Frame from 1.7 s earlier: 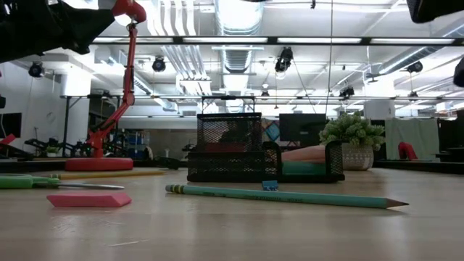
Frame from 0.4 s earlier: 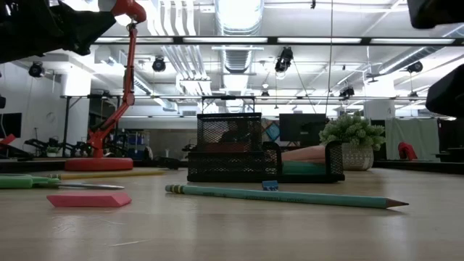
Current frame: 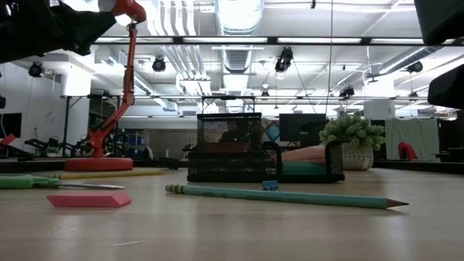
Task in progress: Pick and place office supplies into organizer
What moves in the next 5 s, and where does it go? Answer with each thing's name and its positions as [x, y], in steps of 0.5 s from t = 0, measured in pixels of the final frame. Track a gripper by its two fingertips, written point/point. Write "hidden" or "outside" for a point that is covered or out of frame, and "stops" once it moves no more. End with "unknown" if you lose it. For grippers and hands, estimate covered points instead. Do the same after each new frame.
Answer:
small purple office item: hidden hidden hidden hidden [432, 148] [313, 120] [242, 125] [225, 131] [221, 131] [221, 132] hidden
robot's right gripper: outside outside outside outside outside [321, 122]/[319, 122] [242, 117]/[243, 116] [230, 130]/[230, 129] stops

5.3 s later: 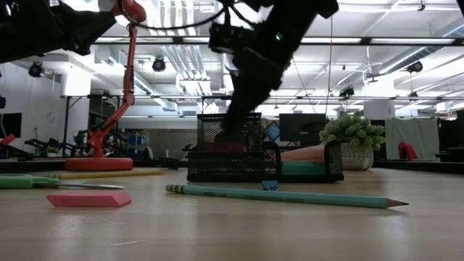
teal pencil: [287, 196] [287, 196] [287, 196] [287, 196] [287, 196] [287, 196] [284, 196] [281, 188] [286, 169] [284, 153] [277, 139]
robot's right gripper: [225, 125]/[227, 124] [202, 64]/[205, 68] [247, 38]/[241, 56] [264, 90]/[270, 107] [288, 181]/[289, 177] [306, 203]/[304, 195] [317, 204]/[316, 203] [325, 200]/[325, 200] [324, 164]/[323, 164] [321, 149]/[321, 149] [310, 138]/[309, 138]

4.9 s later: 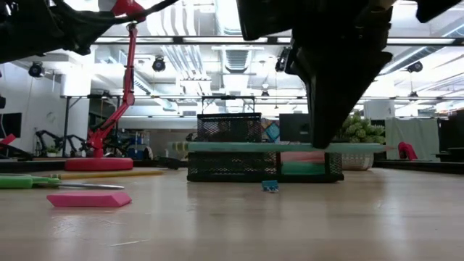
teal pencil: [282, 147] [257, 108] [268, 83] [285, 93] [331, 122] [384, 154] [441, 176] stops
robot's right gripper: [317, 143]/[317, 143] [284, 106]/[284, 106] [284, 81]/[284, 81] [310, 80]/[310, 80] [312, 83]/[311, 83] [283, 55]/[283, 55] [280, 35]/[280, 35] [339, 60]/[332, 62] [411, 105]/[396, 106] [428, 160]/[409, 156] [403, 163]/[391, 161]

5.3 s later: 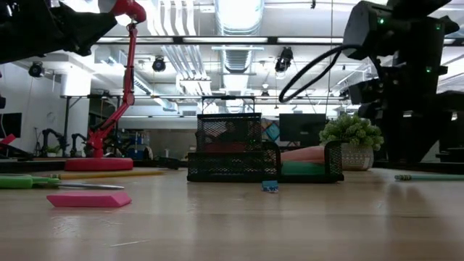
teal pencil: [444, 178] [444, 178] [446, 178] [445, 178] [440, 172] [430, 154] [379, 120] [330, 137] [322, 144] stops
robot's right gripper: [407, 170]/[393, 166] [417, 188]/[402, 183] [413, 186]/[407, 184] [408, 185]/[408, 185] [396, 175]/[396, 175] [388, 159]/[388, 159] [347, 111]/[347, 111] [309, 59]/[309, 59] [303, 49]/[303, 49] [281, 62]/[278, 65] [277, 38]/[274, 43]

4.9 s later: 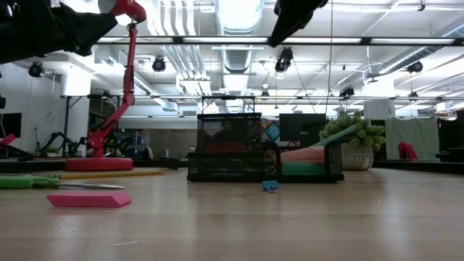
teal pencil: [322, 144] [322, 144] [322, 144] [322, 144] [322, 144] [320, 141] [309, 131] [301, 102] [290, 87] [258, 85] [244, 92]
robot's right gripper: [274, 40]/[271, 46] [321, 77]/[312, 77] [335, 116]/[325, 114] [340, 135]/[330, 132] [343, 140]/[332, 136] [339, 142]/[334, 140] [332, 134]/[331, 134] [333, 96]/[333, 96] [328, 69]/[328, 69] [287, 71]/[286, 71] [278, 78]/[278, 78]

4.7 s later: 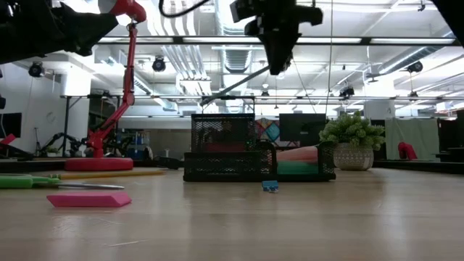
teal pencil: [241, 83] [247, 99] [247, 108] [245, 117] [239, 128] stops
robot's right gripper: [275, 74]/[275, 74] [281, 83]/[281, 83] [281, 102]/[279, 101] [280, 100]/[278, 99] [271, 86]/[269, 85] [229, 15]/[228, 17] outside [244, 15]/[243, 17] [251, 94]/[256, 96] [261, 126]/[277, 131] [245, 149]/[270, 155]

